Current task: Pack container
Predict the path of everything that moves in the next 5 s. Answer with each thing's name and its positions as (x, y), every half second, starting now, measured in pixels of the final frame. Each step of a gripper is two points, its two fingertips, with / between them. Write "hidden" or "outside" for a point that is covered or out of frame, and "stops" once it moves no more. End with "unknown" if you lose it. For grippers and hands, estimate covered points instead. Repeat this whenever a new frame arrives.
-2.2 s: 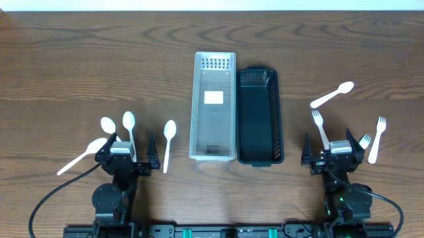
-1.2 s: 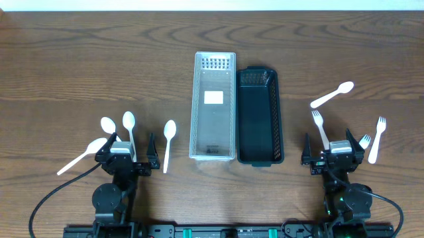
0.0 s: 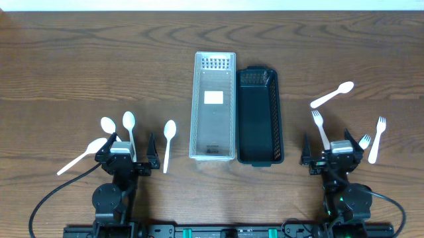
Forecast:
robot's left gripper: (116, 134)/(151, 135) (106, 140)/(142, 136) (82, 120)/(123, 112) (54, 139)/(90, 117) (63, 168)/(63, 132) (82, 167)/(74, 137) (84, 172)/(75, 146) (84, 168)/(78, 150) (83, 165)/(77, 149) (80, 161)/(75, 144) (79, 159)/(77, 150)
robot's right gripper: (306, 133)/(343, 130) (306, 135)/(340, 135) (300, 128)/(334, 129) (296, 132)/(329, 133) stops

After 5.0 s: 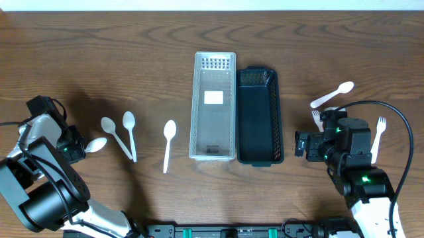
white plastic spoon: (83, 155) (86, 146) (94, 130) (138, 120) (187, 106) (206, 105) (211, 114) stops
robot's left gripper: (79, 159)/(77, 150) (79, 155)/(78, 154) (85, 144)/(85, 144) (138, 101)/(139, 101) (198, 93)/(199, 93) (206, 102)/(207, 102) (204, 105)/(212, 108) (133, 71)/(161, 72) (68, 121)/(89, 107) (93, 136)/(111, 124) (102, 135)/(120, 124)

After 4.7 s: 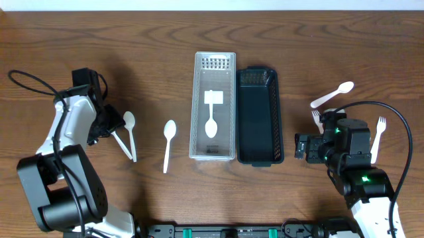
white plastic spoon: (116, 138) (116, 138) (116, 138) (116, 138) (116, 129) (162, 117) (210, 115) (212, 120) stops
robot's left gripper: (98, 137)/(116, 127) (107, 139)/(124, 128) (113, 144)/(124, 136) (117, 140)/(118, 139) (116, 140)/(117, 140) (174, 102)/(175, 102) (211, 113)/(212, 113) (192, 101)/(218, 109) (94, 99)/(125, 91) (111, 130)/(135, 122) (122, 134)/(141, 130)

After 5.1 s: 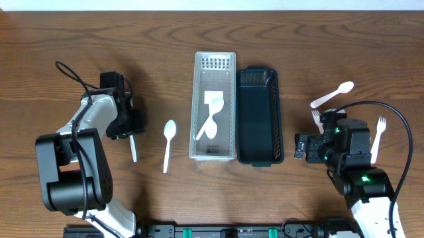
white plastic spoon: (131, 136) (132, 136) (134, 137) (163, 105) (205, 115) stops
robot's left gripper: (126, 133)/(140, 130) (131, 133)/(137, 132) (134, 136)/(134, 135) (177, 87)/(178, 87) (216, 109)/(216, 109) (197, 103)/(220, 108) (109, 96)/(146, 90) (134, 133)/(164, 131) (145, 143)/(174, 144) (154, 144)/(167, 145) (160, 144)/(161, 144)

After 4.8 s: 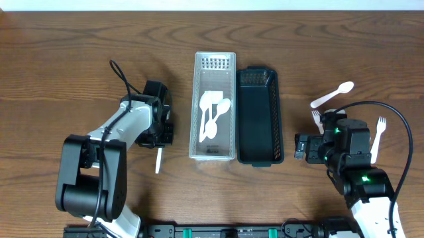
white plastic spoon: (161, 146) (181, 140) (200, 134) (220, 128) (221, 125) stops
robot's left gripper: (160, 144)/(161, 144) (160, 133)/(160, 133) (206, 101)/(207, 101) (213, 115)/(229, 119) (179, 100)/(205, 105) (66, 112)/(95, 95) (59, 123)/(88, 106) (62, 123)/(90, 106) stops
robot's right gripper: (296, 135)/(329, 136) (296, 135)/(329, 136) (296, 133)/(328, 136) (296, 134)/(328, 137) (303, 127)/(338, 131) (342, 118)/(383, 126) (340, 157)/(384, 165) (322, 124)/(359, 130) (310, 133)/(342, 131) (305, 128)/(334, 125) (304, 123)/(329, 120)

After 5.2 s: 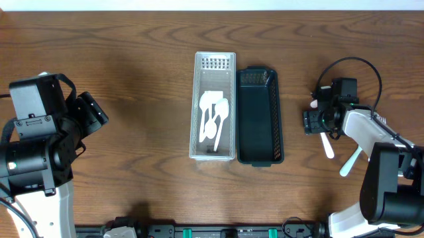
white plastic fork: (323, 134) (323, 134) (322, 134) (321, 134) (307, 128) (272, 100) (262, 110) (253, 120) (249, 124) stops
robot's right gripper: (305, 123)/(327, 121) (308, 124)/(323, 123) (311, 122)/(321, 121) (313, 122)/(319, 121) (302, 99)/(309, 99) (263, 89)/(269, 89) (249, 101)/(261, 101) (258, 59)/(284, 57) (330, 42)/(348, 56) (321, 65)/(340, 83) (323, 78)/(344, 97)

